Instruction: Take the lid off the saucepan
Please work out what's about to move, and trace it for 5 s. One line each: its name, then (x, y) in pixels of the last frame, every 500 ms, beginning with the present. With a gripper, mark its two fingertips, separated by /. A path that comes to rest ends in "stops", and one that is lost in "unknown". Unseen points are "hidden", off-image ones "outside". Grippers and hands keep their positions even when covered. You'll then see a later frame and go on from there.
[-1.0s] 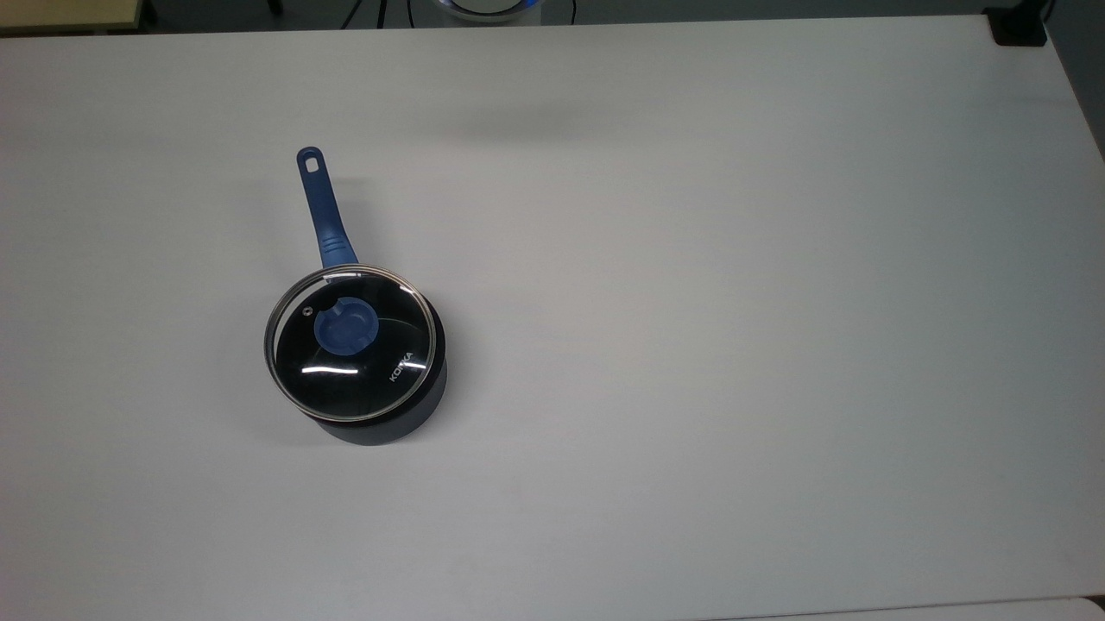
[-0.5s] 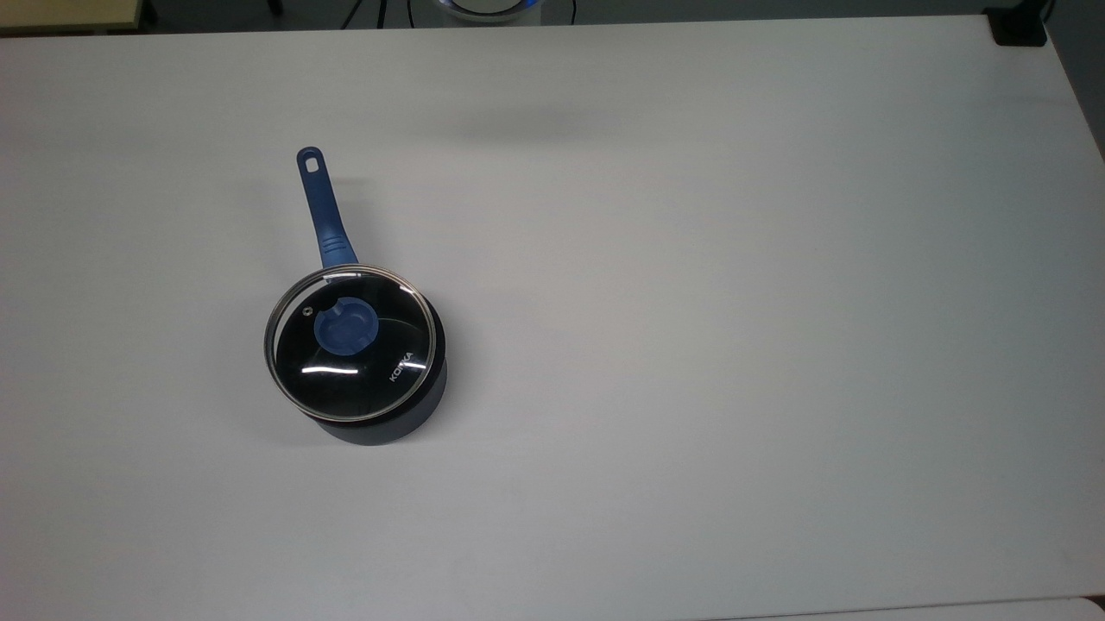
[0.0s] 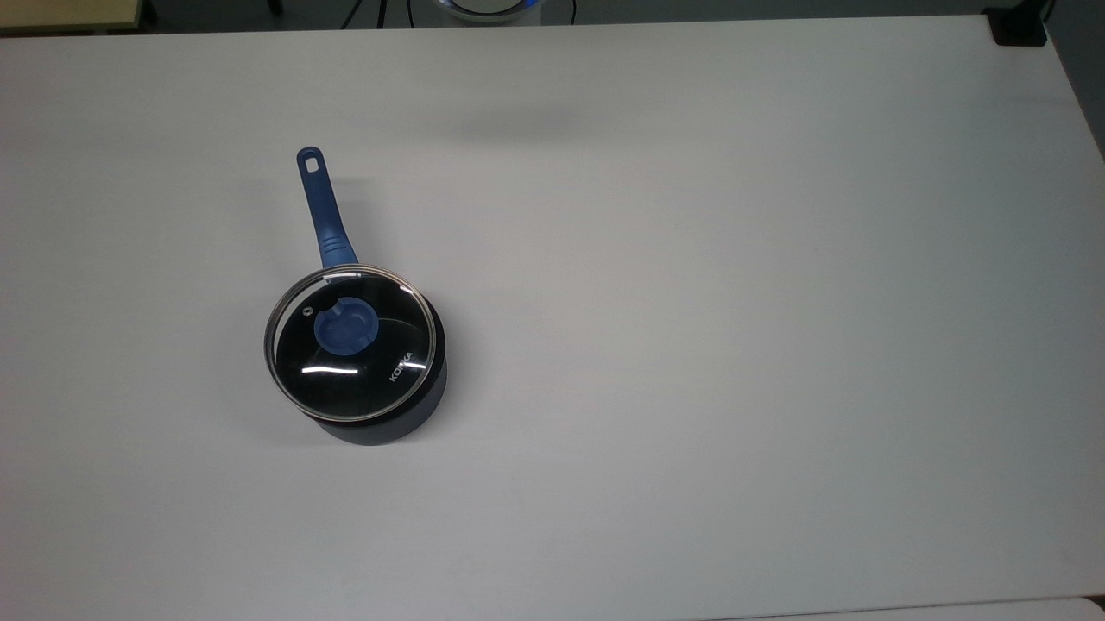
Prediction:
glass lid with blue knob: (351, 342) (351, 342) (351, 342) (351, 342) (357, 348) (338, 348) (333, 282) (394, 179) (471, 144) (500, 168) (504, 185)
gripper: outside (262, 69)/(357, 77) (265, 214)/(340, 250) (310, 298)/(373, 342) (334, 321)/(390, 367) (323, 333)/(358, 363) (310, 261)/(356, 285) (374, 159)/(425, 160) (454, 139)/(497, 135) (483, 171)/(522, 167) (476, 182)/(533, 182)

